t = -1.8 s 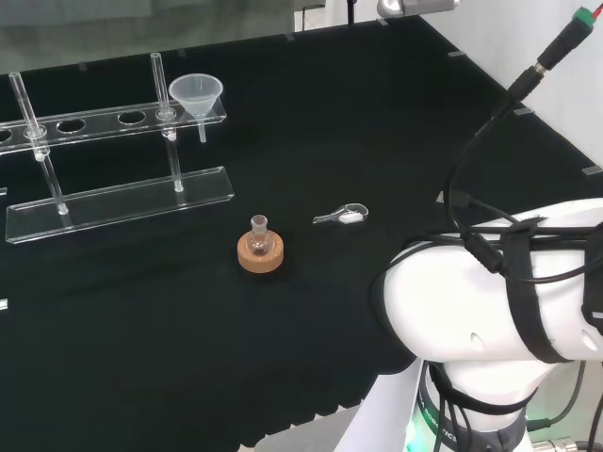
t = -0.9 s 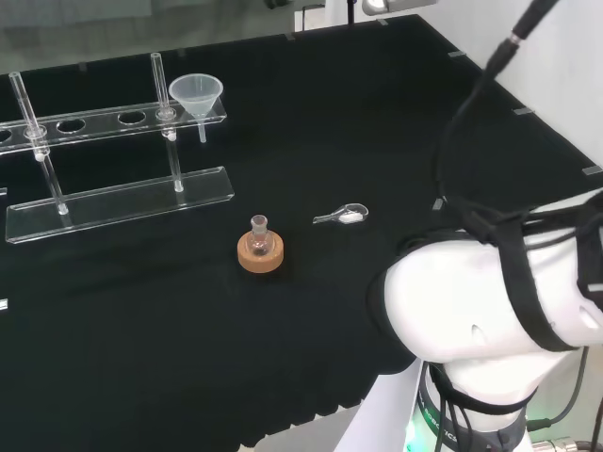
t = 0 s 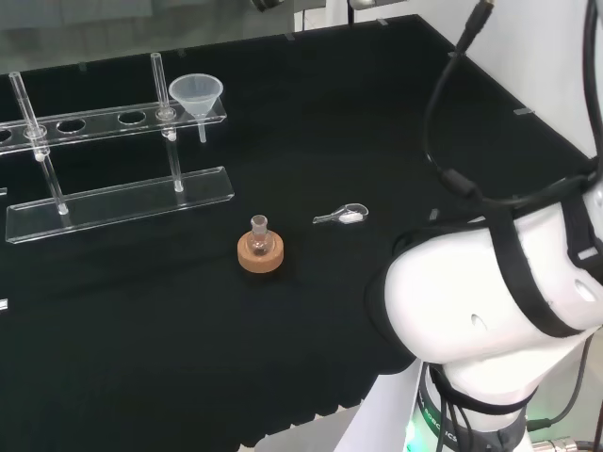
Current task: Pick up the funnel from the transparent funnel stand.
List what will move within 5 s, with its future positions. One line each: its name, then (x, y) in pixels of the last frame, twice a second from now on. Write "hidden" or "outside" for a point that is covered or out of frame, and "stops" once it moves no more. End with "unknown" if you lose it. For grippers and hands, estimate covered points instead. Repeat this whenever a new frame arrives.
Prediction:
robot's hand: outside outside (233, 12) (194, 38) (179, 68) (177, 84) (176, 88) (178, 85) (195, 95) (198, 101) (196, 105)

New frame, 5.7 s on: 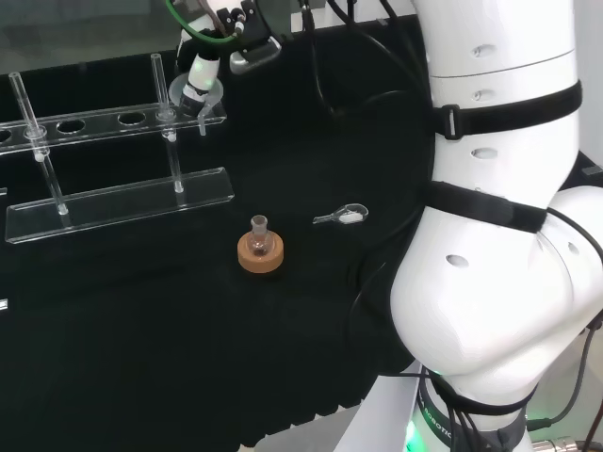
robot's hand: (196, 96) (184, 97) (183, 97) (184, 93) (196, 101) (197, 102) (195, 105) (199, 105) (202, 106) (205, 107) (206, 98)

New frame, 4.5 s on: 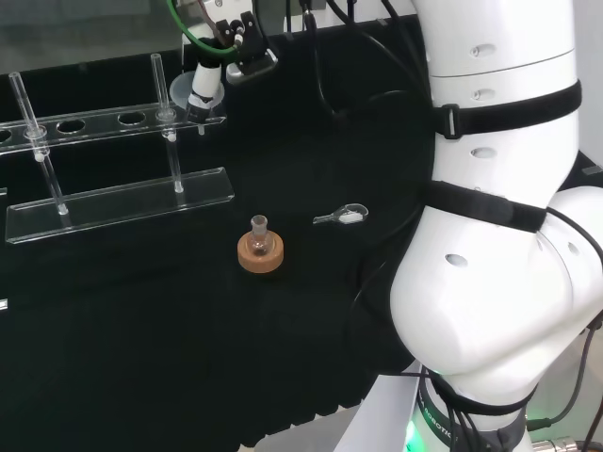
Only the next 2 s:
translucent plastic funnel: (198, 95) (197, 88) (196, 76) (194, 58) (193, 49)
robot's hand: (205, 107) (206, 98) (206, 87) (204, 70) (204, 62)

